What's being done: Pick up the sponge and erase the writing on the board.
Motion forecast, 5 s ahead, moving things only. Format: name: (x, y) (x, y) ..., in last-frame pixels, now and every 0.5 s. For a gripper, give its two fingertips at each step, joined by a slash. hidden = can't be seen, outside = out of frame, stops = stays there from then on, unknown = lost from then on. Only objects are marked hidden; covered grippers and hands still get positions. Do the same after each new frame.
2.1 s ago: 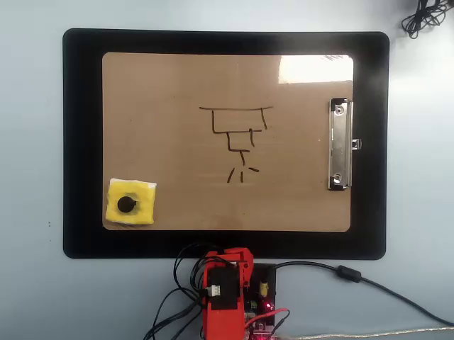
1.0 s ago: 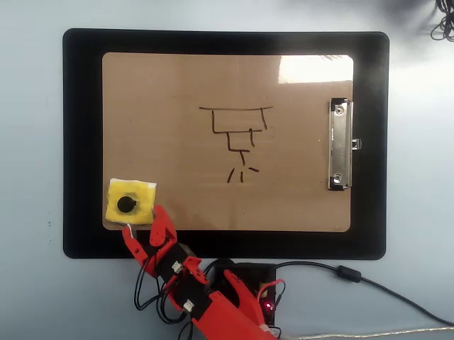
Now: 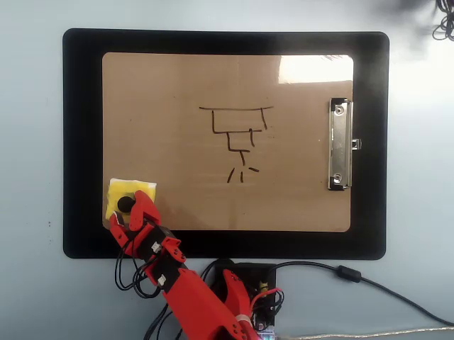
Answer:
yellow sponge with black knob: (131, 202) (131, 201) (147, 194) (211, 191) (254, 186) (266, 175) (275, 147) (276, 127) (265, 118) (256, 99) (240, 183)
red robot gripper: (114, 212)/(138, 191) (116, 208)/(134, 190) (134, 195)/(154, 183) (200, 184)/(223, 183) (244, 176)/(267, 181) (258, 166)/(278, 172) (267, 137)/(287, 144) (269, 116)/(289, 122) (259, 106)/(278, 110) (250, 86)/(268, 90) (233, 171)/(251, 175)

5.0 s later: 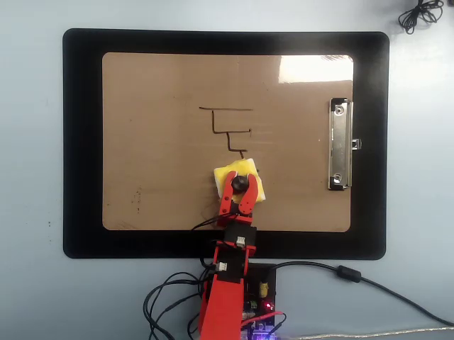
yellow sponge with black knob: (240, 183) (251, 163) (255, 183) (252, 187) (243, 188) (233, 182) (232, 163) (238, 171) (247, 139) (243, 103) (233, 143)
red robot gripper: (233, 171)/(251, 175) (245, 151)/(263, 154) (249, 171)/(266, 176) (246, 175)/(263, 179) (237, 176)/(254, 179) (226, 170)/(242, 171) (226, 151)/(242, 152) (233, 159)/(249, 161) (242, 126)/(258, 129) (237, 90)/(254, 92) (226, 129)/(243, 131)

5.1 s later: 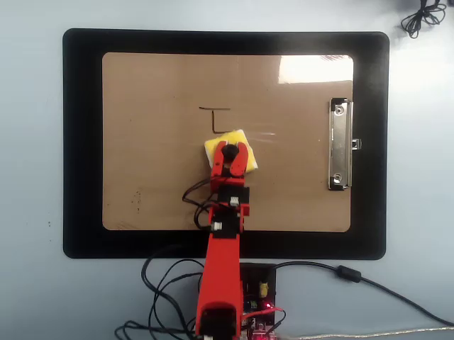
yellow sponge with black knob: (231, 155) (220, 170) (228, 174) (241, 174) (234, 193) (231, 178) (228, 180) (229, 192) (230, 178) (225, 186) (224, 159)
red robot gripper: (223, 141)/(240, 142) (212, 157)/(229, 158) (221, 160)/(238, 161) (236, 160)/(252, 162) (228, 181)/(244, 182) (225, 166)/(240, 167) (221, 168)/(237, 169) (222, 180)/(239, 181) (223, 165)/(239, 166) (219, 174)/(235, 175) (216, 147)/(233, 148)

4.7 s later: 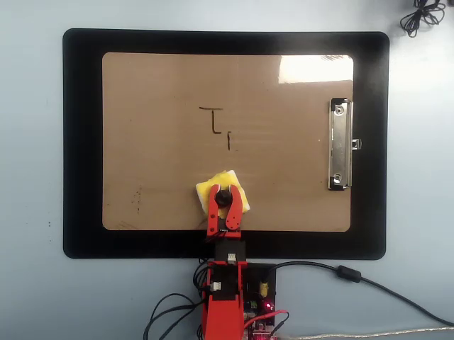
yellow sponge with black knob: (223, 196) (224, 135) (225, 152) (219, 114) (205, 97) (205, 118) (221, 152) (237, 185) (231, 170) (202, 134) (195, 150)
red robot gripper: (216, 185)/(233, 186) (216, 122)/(233, 123) (218, 138)/(235, 139) (212, 102)/(228, 103) (196, 84)/(213, 83) (196, 105)/(213, 104) (213, 138)/(230, 139) (231, 172)/(247, 174) (224, 157)/(241, 159) (192, 121)/(210, 120) (185, 137)/(202, 135)

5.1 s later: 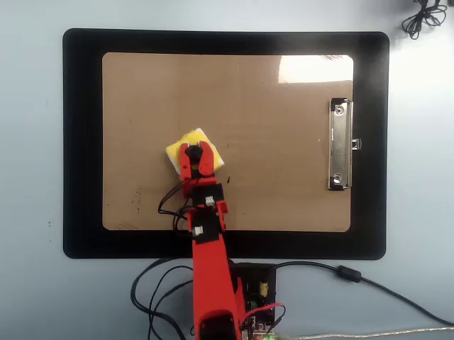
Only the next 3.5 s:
yellow sponge with black knob: (195, 156) (227, 195) (232, 188) (194, 191) (156, 193) (126, 195) stops
red robot gripper: (184, 143)/(202, 141) (219, 182)/(236, 183) (225, 176)/(240, 177) (217, 191)/(238, 191) (209, 207)/(235, 206) (203, 222)/(233, 220) (210, 236)/(231, 233) (216, 249)/(229, 247)

